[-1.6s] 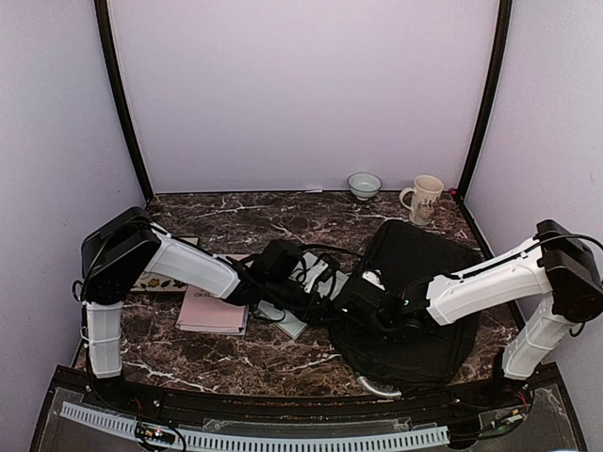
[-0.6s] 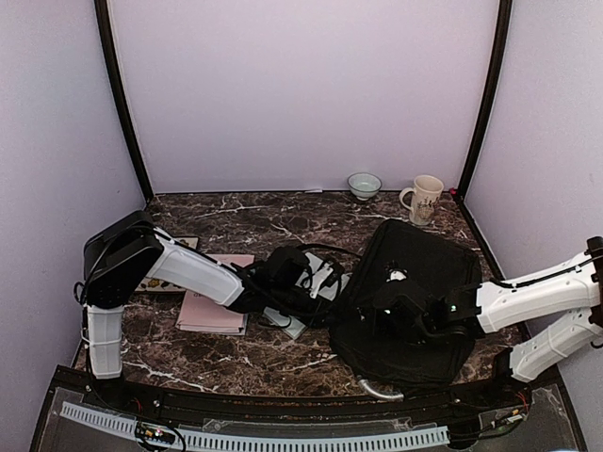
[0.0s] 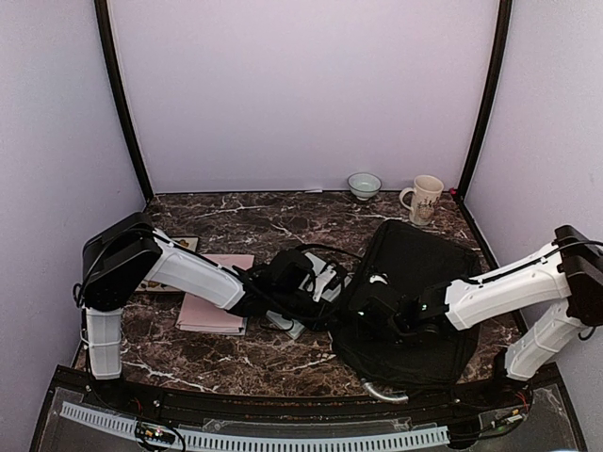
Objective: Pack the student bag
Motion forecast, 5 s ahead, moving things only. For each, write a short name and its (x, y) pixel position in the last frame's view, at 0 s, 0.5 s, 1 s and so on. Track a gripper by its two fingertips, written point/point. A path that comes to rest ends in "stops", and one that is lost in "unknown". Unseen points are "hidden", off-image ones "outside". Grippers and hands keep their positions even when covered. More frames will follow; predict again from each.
black backpack: (409, 307) (407, 307) (406, 306) (407, 304) (402, 300) (376, 288) (363, 287) (353, 284) (347, 280) (356, 282) (372, 287)
left gripper: (339, 323)/(341, 318) (338, 324)/(340, 319) (337, 323)/(339, 318) (337, 317)/(339, 313) (332, 309)/(334, 301) (309, 294)/(311, 282) (294, 291)/(297, 281) (283, 288)/(287, 280) (278, 287)/(281, 280) (288, 298)/(291, 290) (309, 312)/(311, 302)
right gripper: (348, 321)/(350, 313) (343, 321)/(345, 313) (343, 322)/(346, 314) (360, 324)/(362, 315) (371, 321)/(374, 312) (370, 317)/(373, 307) (366, 309)/(369, 301) (367, 309)/(370, 301) (375, 319)/(377, 308) (367, 320)/(369, 309) (362, 314)/(363, 303)

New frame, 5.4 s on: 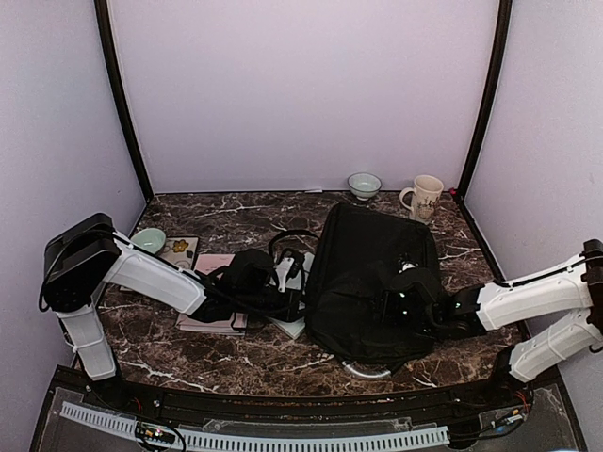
black backpack: (372, 287) (372, 287) (369, 285) (365, 282) (365, 282) (365, 282) (366, 282) (366, 283) (363, 286) (359, 289) (362, 291)
left gripper: (309, 313)/(311, 302) (309, 314)/(311, 303) (308, 315)/(309, 304) (305, 315)/(307, 306) (305, 316)/(307, 307) (305, 317)/(306, 309) (306, 317)/(306, 310) (307, 320)/(307, 312) (300, 320)/(301, 310) (294, 322)/(295, 311) (297, 329)/(297, 321)
right gripper: (368, 310)/(370, 300) (365, 310)/(367, 301) (360, 308)/(361, 298) (358, 302)/(359, 292) (355, 305)/(356, 295) (348, 308)/(348, 298) (353, 306)/(353, 296) (362, 304)/(363, 295) (378, 308)/(379, 299) (394, 302)/(395, 292) (388, 299)/(391, 289)

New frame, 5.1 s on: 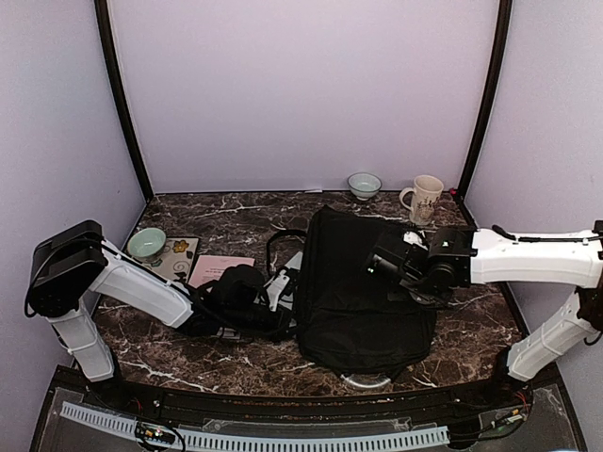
black backpack: (363, 292) (363, 295) (363, 295) (363, 295) (364, 296) (365, 296) (365, 294) (361, 287) (378, 292) (401, 306) (400, 314)
pale grey book: (298, 295) (298, 295) (298, 295) (298, 295) (298, 295) (296, 292) (292, 284) (292, 278) stops
left gripper: (298, 330)/(298, 322) (296, 331)/(296, 324) (296, 331)/(296, 324) (296, 331)/(296, 324) (296, 332)/(296, 324) (297, 320)/(298, 313) (298, 287)/(300, 279) (297, 263)/(301, 254) (310, 295)/(314, 286) (340, 347)/(344, 338) (358, 378)/(363, 369)
right gripper: (387, 299)/(390, 289) (387, 298)/(391, 286) (419, 269)/(424, 249) (414, 286)/(419, 268) (418, 293)/(422, 278) (423, 303)/(427, 290) (421, 323)/(426, 311) (392, 333)/(395, 321) (417, 319)/(421, 306) (441, 290)/(444, 276) (423, 270)/(428, 249)

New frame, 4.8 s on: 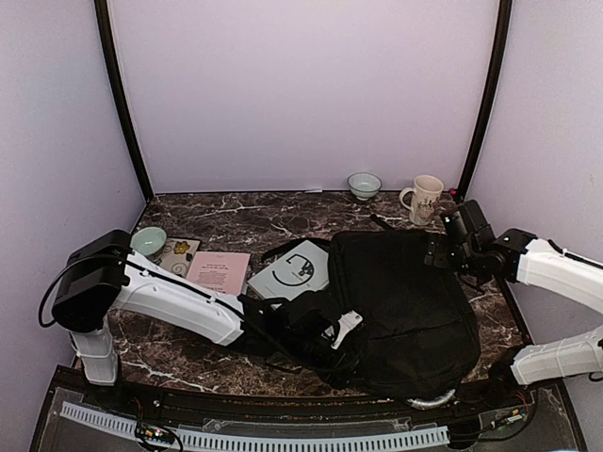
black backpack: (400, 314) (400, 314) (400, 314) (400, 314) (388, 298) (378, 286) (377, 284) (377, 284) (376, 284) (376, 282) (376, 275)
left gripper: (362, 379)/(367, 370) (351, 377)/(356, 367) (371, 394)/(377, 384) (403, 392)/(406, 383) (359, 350)/(362, 340) (348, 348)/(353, 338) (404, 369)/(408, 360) (414, 363)/(418, 354) (416, 361)/(420, 351) (416, 358)/(420, 348) (415, 343)/(419, 334)
right gripper: (426, 264)/(431, 244) (418, 284)/(422, 260) (418, 295)/(423, 271) (434, 305)/(441, 290) (414, 318)/(420, 299) (404, 317)/(409, 296) (421, 307)/(430, 285) (421, 310)/(429, 289) (418, 313)/(426, 292) (420, 312)/(427, 292) (429, 302)/(436, 283)

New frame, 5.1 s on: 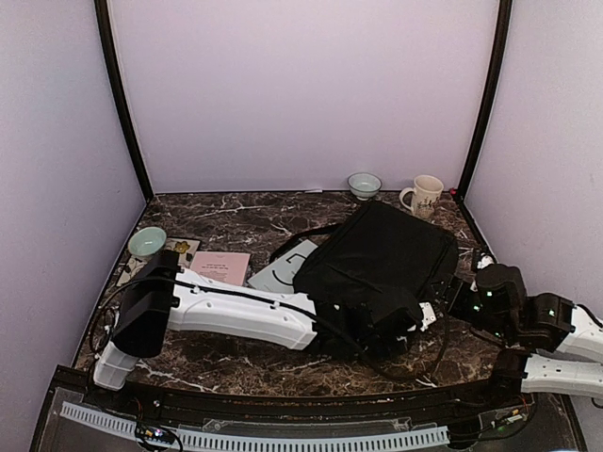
black backpack: (376, 273) (373, 254) (372, 254) (372, 253) (372, 255) (370, 258) (373, 261) (377, 264) (379, 268) (377, 269) (371, 268)
left gripper: (415, 340)/(419, 331) (399, 282)/(403, 274) (393, 273)/(397, 265) (392, 269)/(396, 262) (390, 268)/(394, 261) (385, 265)/(390, 257) (347, 281)/(353, 270) (323, 300)/(328, 289) (323, 314)/(328, 304) (321, 315)/(324, 307) (314, 314)/(317, 307)
right gripper: (431, 299)/(438, 281) (412, 307)/(418, 287) (386, 316)/(385, 303) (384, 318)/(383, 303) (375, 310)/(371, 296) (360, 312)/(358, 298) (354, 312)/(353, 300) (355, 311)/(354, 299) (358, 309)/(358, 298) (358, 305)/(358, 294) (355, 299)/(356, 289)

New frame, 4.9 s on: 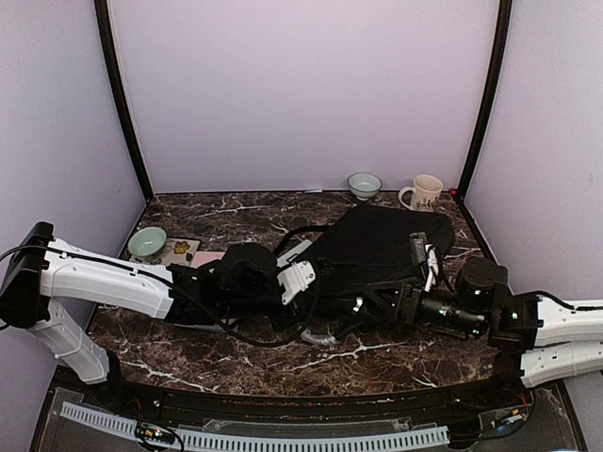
left gripper: (315, 314)/(318, 306) (311, 316)/(314, 309) (312, 317)/(314, 310) (314, 317)/(317, 309) (313, 316)/(316, 308) (318, 319)/(321, 311) (328, 325)/(332, 317) (334, 327)/(338, 319) (322, 322)/(325, 315) (303, 314)/(306, 307) (291, 301)/(293, 295)
right gripper: (359, 299)/(360, 288) (343, 300)/(343, 292) (346, 300)/(346, 291) (353, 295)/(354, 288) (354, 292)/(354, 285) (349, 291)/(350, 285) (346, 292)/(347, 285) (345, 292)/(346, 285) (357, 290)/(358, 283) (373, 288)/(375, 282) (388, 290)/(390, 284)

